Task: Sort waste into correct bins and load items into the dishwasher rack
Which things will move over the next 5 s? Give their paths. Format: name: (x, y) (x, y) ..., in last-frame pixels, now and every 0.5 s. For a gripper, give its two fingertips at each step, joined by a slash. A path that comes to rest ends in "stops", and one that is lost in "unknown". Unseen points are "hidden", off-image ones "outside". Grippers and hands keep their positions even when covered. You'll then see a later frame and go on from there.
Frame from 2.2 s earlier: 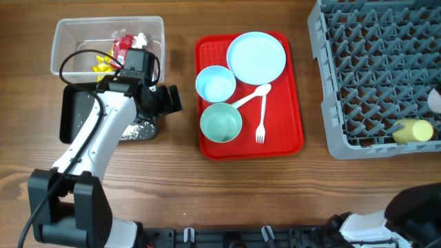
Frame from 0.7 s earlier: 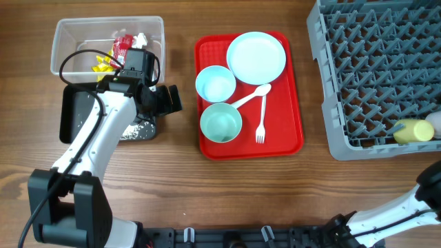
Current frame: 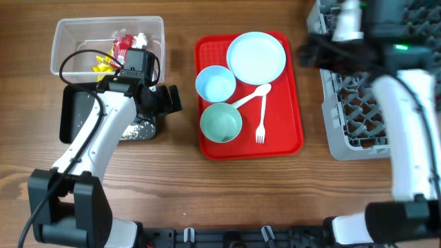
green bowl: (220, 123) (221, 122) (222, 122) (224, 121) (225, 121) (225, 121) (243, 98) (286, 43) hidden (379, 8) (379, 10)
robot's right gripper: (291, 54)/(325, 61) (228, 108)/(248, 106) (237, 119)/(242, 118) (240, 115)/(246, 114) (243, 114)/(248, 114) (241, 114)/(250, 113) (244, 116)/(247, 115) (287, 68)/(288, 68) outside outside (386, 8)/(386, 8)

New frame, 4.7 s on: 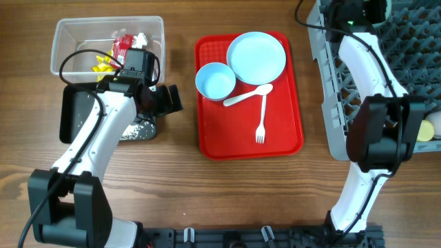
green bowl: (379, 8) (379, 10) (359, 12) (349, 28) (342, 39) stops
light blue bowl: (216, 81) (216, 81) (216, 81) (216, 81) (216, 81) (216, 81) (217, 83) (228, 77) (267, 48) hidden (402, 18)
robot's right gripper: (388, 2)/(388, 2) (386, 7)/(386, 7) (366, 14)/(367, 14) (335, 32)/(357, 22) (343, 18)/(369, 8) (239, 47)/(263, 45) (230, 78)/(240, 79) (236, 86)/(236, 86) (341, 38)/(342, 38) (435, 22)/(435, 22) (416, 7)/(416, 7)

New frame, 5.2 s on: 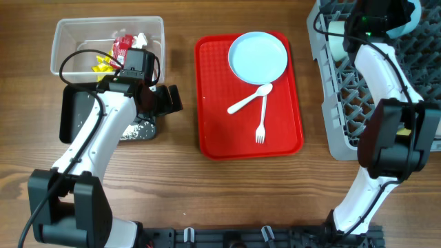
light blue bowl: (402, 18) (400, 22) (398, 27) (384, 40) (378, 47) (373, 52) stops
light blue plate: (258, 58) (258, 58) (258, 58) (258, 58) (258, 58) (258, 58) (258, 58) (258, 59) (260, 62) (261, 65) (254, 71)
white plastic spoon: (251, 99) (251, 99) (251, 99) (251, 99) (251, 99) (251, 99) (251, 99) (251, 99) (252, 101) (254, 103) (255, 118)
white plastic fork: (262, 119) (262, 119) (262, 119) (262, 119) (262, 119) (262, 119) (262, 119) (262, 120) (263, 121) (264, 123) (268, 134)
robot's right gripper: (415, 4)/(415, 4) (425, 2)/(425, 2) (406, 11)/(406, 11) (376, 30)/(402, 4) (358, 12)/outside (300, 16)/(337, 2) (251, 66)/(265, 68) (265, 74)/(275, 77) (272, 77)/(282, 80) (279, 81)/(289, 85) (281, 83)/(282, 83)

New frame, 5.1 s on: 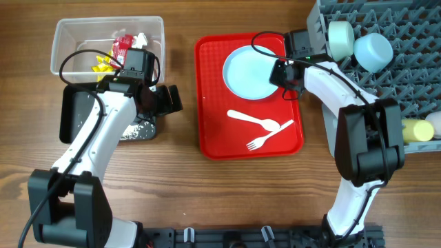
light blue plate: (252, 72) (351, 24) (404, 22) (392, 57) (379, 75) (367, 83) (353, 88) stops
white plastic spoon: (255, 121) (255, 121) (255, 121) (255, 121) (255, 121) (255, 121) (255, 121) (255, 121) (255, 121) (259, 112) (261, 104)
robot's right gripper: (281, 79)/(281, 79) (397, 5)/(397, 5) outside outside (430, 64)/(430, 64) (396, 69)/(440, 62) (363, 57)/(412, 55) (232, 120)/(257, 97) (256, 130)/(277, 127) (257, 121)/(277, 119) (267, 111)/(268, 110)

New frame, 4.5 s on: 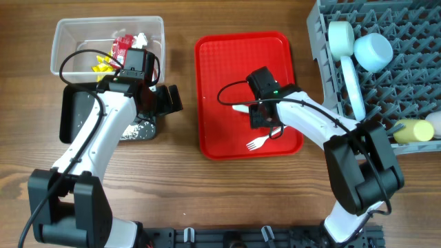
white plastic spoon: (259, 112) (261, 104) (275, 77) hidden hidden hidden hidden hidden hidden hidden hidden
robot's right gripper: (257, 121)/(277, 119) (267, 111)/(268, 110) (262, 113)/(263, 113) (387, 105)/(388, 106) (376, 146)/(376, 147) (371, 124)/(371, 126) (357, 96)/(368, 131) (279, 101)/(312, 107) (258, 132)/(278, 139) (262, 136)/(262, 136) (312, 100)/(313, 100)

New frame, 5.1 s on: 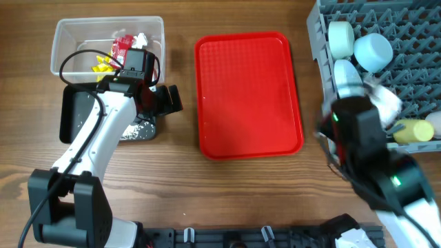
white plastic fork: hidden hidden (367, 124) (367, 129) (369, 147) (373, 182) stops
robot's right gripper: (348, 114)/(349, 114) (398, 114)/(398, 115) (370, 119)/(371, 120) (365, 123)/(365, 123) (377, 129)/(382, 146) (378, 118)/(388, 149) (344, 98)/(372, 116) (304, 137)/(341, 124) (302, 126)/(342, 109) (295, 136)/(332, 121) (294, 137)/(331, 122)

